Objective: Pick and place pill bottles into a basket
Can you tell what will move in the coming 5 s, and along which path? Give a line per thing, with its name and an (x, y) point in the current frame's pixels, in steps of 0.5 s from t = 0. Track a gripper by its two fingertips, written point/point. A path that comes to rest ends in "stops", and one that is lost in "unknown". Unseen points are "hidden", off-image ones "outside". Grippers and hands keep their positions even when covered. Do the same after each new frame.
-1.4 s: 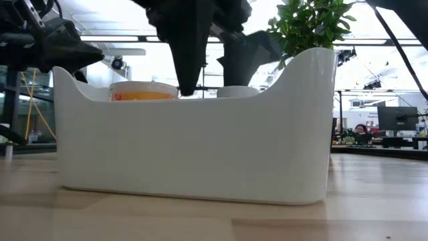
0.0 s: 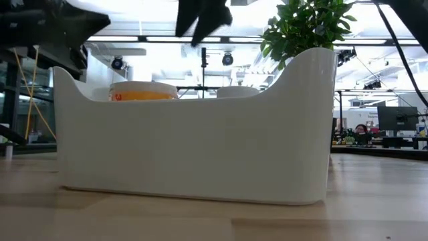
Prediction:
robot's left gripper: (112, 22)/(109, 16) (111, 24)/(109, 17) (112, 27)/(109, 22) (112, 34)/(110, 29) (112, 45)/(110, 40) (111, 50)/(109, 45) (111, 51)/(109, 46) (111, 51)/(109, 46) (112, 52)/(110, 47) (113, 65)/(112, 61) (114, 69)/(113, 67)
robot's right gripper: (180, 41)/(193, 49) outside outside/(282, 1) outside/(311, 10) (315, 19)/(316, 31) (318, 36)/(318, 37) (331, 35)/(331, 35) (337, 30)/(337, 30) (328, 35)/(328, 35) (326, 45)/(326, 45) (329, 63)/(329, 63)

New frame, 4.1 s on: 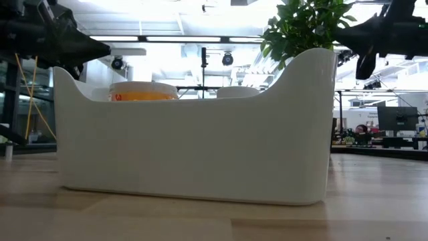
robot's left gripper: (112, 52)/(110, 47) (113, 70)/(112, 65) (114, 71)/(113, 68) (114, 78)/(113, 76) stops
robot's right gripper: (327, 36)/(327, 36) (326, 45)/(326, 45) (330, 65)/(330, 65) (331, 68)/(331, 68) (332, 68)/(332, 68) (338, 63)/(338, 63) (347, 60)/(347, 60) stops

